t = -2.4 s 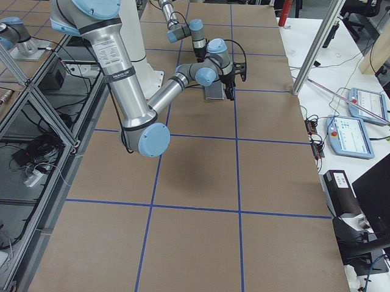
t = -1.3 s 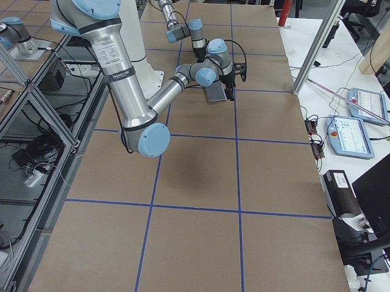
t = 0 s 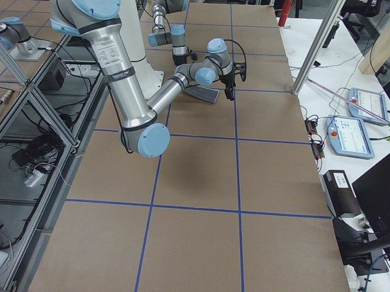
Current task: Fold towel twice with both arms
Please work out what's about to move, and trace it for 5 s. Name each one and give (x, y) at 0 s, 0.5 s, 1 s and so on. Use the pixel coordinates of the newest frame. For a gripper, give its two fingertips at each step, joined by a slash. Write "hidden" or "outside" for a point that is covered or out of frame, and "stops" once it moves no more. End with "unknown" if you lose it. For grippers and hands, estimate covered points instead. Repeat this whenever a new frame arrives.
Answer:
robot's left gripper: (183, 86)/(183, 87) (183, 86)/(184, 87) (183, 82)/(185, 86) (194, 67)/(195, 71) (210, 44)/(210, 49) (224, 24)/(222, 29) (231, 13)/(229, 18) (233, 10)/(231, 15) stops
robot's right gripper: (234, 87)/(233, 100) (234, 87)/(233, 99) (234, 86)/(232, 99) (228, 82)/(224, 95) (212, 75)/(206, 88) (198, 75)/(190, 87) (187, 78)/(179, 89) (182, 85)/(175, 95) (181, 89)/(175, 98) stops

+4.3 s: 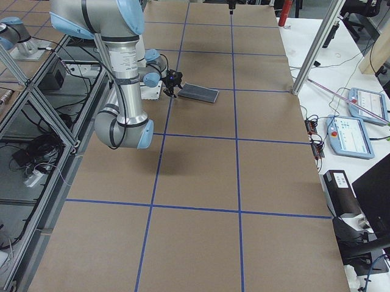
grey towel: (199, 93) (199, 93) (199, 93) (199, 93) (203, 94) (207, 94) (211, 95) (216, 94) (219, 94) stops
robot's right gripper: (181, 89)/(176, 97) (181, 90)/(177, 96) (181, 90)/(178, 94) (182, 90)/(180, 92) (185, 88)/(185, 88) (197, 85)/(197, 86) (208, 87)/(208, 87) (217, 86)/(216, 87) (223, 85)/(223, 85) (227, 86)/(227, 86) (228, 90)/(228, 90)

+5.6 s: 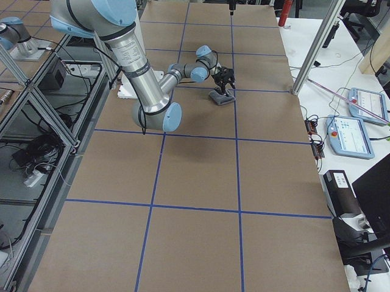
robot's left gripper: (234, 11)/(231, 16) (233, 11)/(231, 16) (234, 6)/(232, 11) outside outside outside outside stops
robot's right gripper: (233, 90)/(229, 96) (239, 85)/(232, 96) (247, 91)/(244, 103) (251, 122)/(254, 136) (234, 160)/(238, 179) (218, 172)/(219, 193) (217, 176)/(217, 197) (217, 176)/(218, 197) (216, 177)/(217, 198) stops

